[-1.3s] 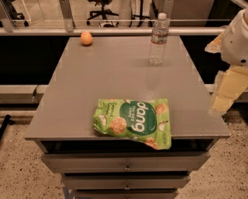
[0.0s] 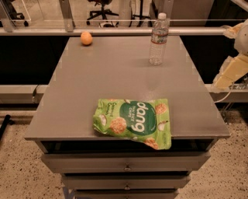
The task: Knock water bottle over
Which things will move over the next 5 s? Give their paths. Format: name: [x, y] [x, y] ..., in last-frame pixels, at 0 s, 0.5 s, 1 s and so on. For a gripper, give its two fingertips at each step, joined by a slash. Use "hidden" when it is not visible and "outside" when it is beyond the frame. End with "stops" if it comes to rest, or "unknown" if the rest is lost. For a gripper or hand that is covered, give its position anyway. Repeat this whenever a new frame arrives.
clear plastic water bottle: [159, 40] [159, 40] [159, 40] [159, 40] [159, 40] [159, 40] [158, 40] [142, 53] [125, 59] [124, 61] [122, 60]
robot gripper: [214, 91]/[223, 33] [201, 82]/[213, 33] [189, 73]/[203, 32] [177, 70]/[190, 35] [165, 68]/[177, 36] [158, 65]/[168, 35] [152, 64]/[160, 37] [147, 66]/[151, 37] [141, 69]/[143, 39] [139, 72]/[139, 42] [146, 70]/[148, 38]

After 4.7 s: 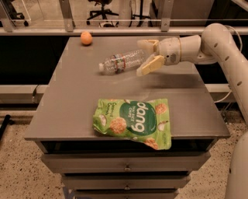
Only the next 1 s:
robot gripper: [138, 73]/[138, 43] [153, 68]/[156, 35] [175, 61]/[181, 24]

